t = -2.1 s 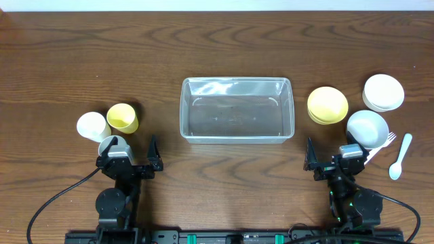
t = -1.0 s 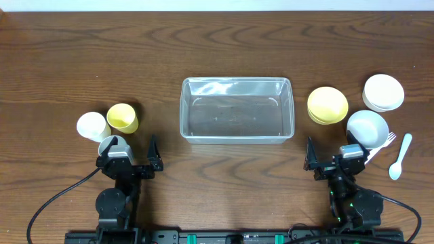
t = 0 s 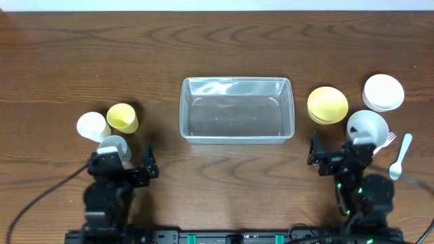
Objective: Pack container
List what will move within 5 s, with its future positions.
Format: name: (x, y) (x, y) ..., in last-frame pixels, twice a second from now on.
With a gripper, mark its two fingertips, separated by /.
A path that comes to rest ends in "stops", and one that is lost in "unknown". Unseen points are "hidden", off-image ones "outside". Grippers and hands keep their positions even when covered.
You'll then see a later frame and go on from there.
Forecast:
clear plastic container: (237, 110) (237, 110) (237, 110) (234, 110) (227, 110) stops
robot's left gripper: (108, 142)/(143, 142) (100, 140)/(139, 136) (105, 143)/(142, 138) (106, 143)/(143, 138) (106, 143)/(143, 138) (104, 142)/(141, 137) (105, 131)/(142, 126) (112, 105)/(145, 101) (118, 116)/(145, 112) (127, 113)/(137, 112) (130, 113)/(135, 112)
robot's right gripper: (313, 130)/(350, 128) (303, 111)/(336, 109) (309, 113)/(312, 113) (288, 111)/(294, 110) (290, 110)/(304, 109) (296, 115)/(311, 114) (310, 107)/(331, 108) (310, 113)/(337, 116) stops

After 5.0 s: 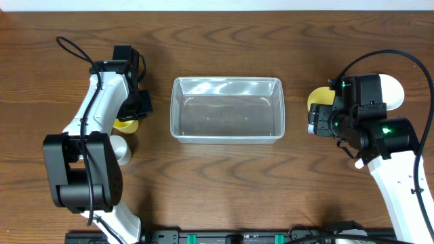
yellow cup: (123, 119) (124, 117) (127, 102) hidden (188, 101) stops
robot's left gripper: (130, 113)/(135, 112) (132, 112)/(133, 112) (138, 91)/(139, 91) (202, 98)/(203, 98) (196, 101)/(196, 101) (196, 105)/(197, 105) (189, 101)/(205, 108) (162, 69)/(196, 81) (55, 104)/(88, 83) (78, 123)/(105, 104) (89, 119)/(116, 103)

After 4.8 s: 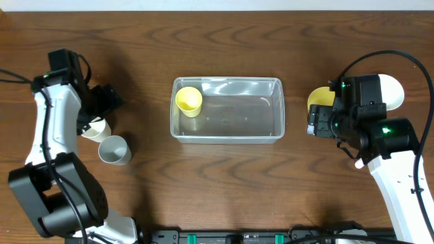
white cup: (94, 127) (93, 127) (92, 129) (92, 130) (92, 132) (97, 120) (138, 80) (203, 93) (210, 90) (210, 93) (213, 97)
robot's left gripper: (86, 117)/(113, 100) (89, 120)/(116, 105) (88, 121)/(108, 111) (94, 121)/(102, 117) (97, 119)/(98, 119) (92, 105)/(92, 105) (181, 76)/(181, 76) (219, 102)/(219, 102) (216, 86)/(217, 86) (217, 92)/(217, 93) (218, 98)/(218, 98)

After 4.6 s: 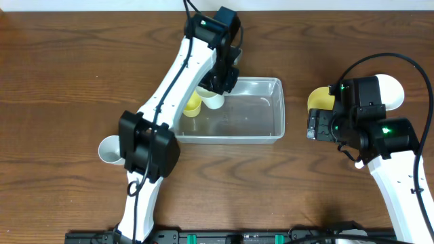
robot's left gripper: (217, 94)/(217, 94) (217, 97)/(219, 98) (215, 95)/(222, 100) (190, 75)/(215, 88) (76, 85)/(112, 74) (93, 122)/(124, 111) (106, 142)/(134, 131) (110, 144)/(137, 134) (117, 141)/(130, 136) (122, 139)/(125, 138) (123, 139)/(124, 139)

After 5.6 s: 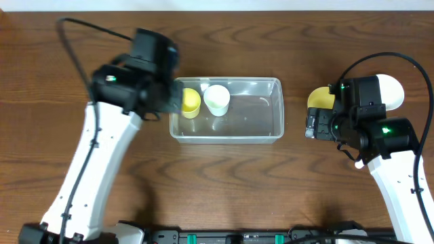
robot's left gripper: (171, 100)/(171, 100) (197, 122)/(198, 123) (200, 126)/(201, 126) (193, 123)/(194, 123) (192, 123)/(193, 123) (190, 122)/(194, 124) (190, 123)/(197, 125) (189, 122)/(201, 127) (94, 92)/(131, 89) (86, 101)/(119, 92) (90, 103)/(123, 94)
robot's right gripper: (308, 120)/(340, 123) (308, 120)/(340, 124) (308, 121)/(340, 124) (308, 121)/(341, 124) (308, 121)/(341, 124) (308, 121)/(341, 124) (308, 121)/(341, 124) (306, 120)/(342, 124) (308, 111)/(345, 115) (314, 85)/(350, 88) (302, 100)/(333, 101)

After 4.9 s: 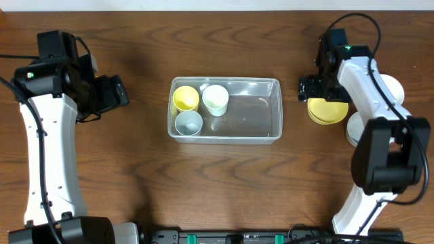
yellow bowl: (328, 106) (328, 106) (334, 106) (322, 78) (284, 68) (263, 97) (258, 102) (253, 107) (250, 110) stops
robot's right gripper: (303, 98)/(335, 99) (306, 102)/(324, 102) (312, 102)/(316, 102) (313, 91)/(313, 91) (261, 71)/(261, 71) (244, 99)/(244, 99) (241, 104)/(245, 102) (238, 104)/(249, 99) (282, 62)/(310, 62) (354, 100)/(378, 115) (340, 119)/(361, 132)

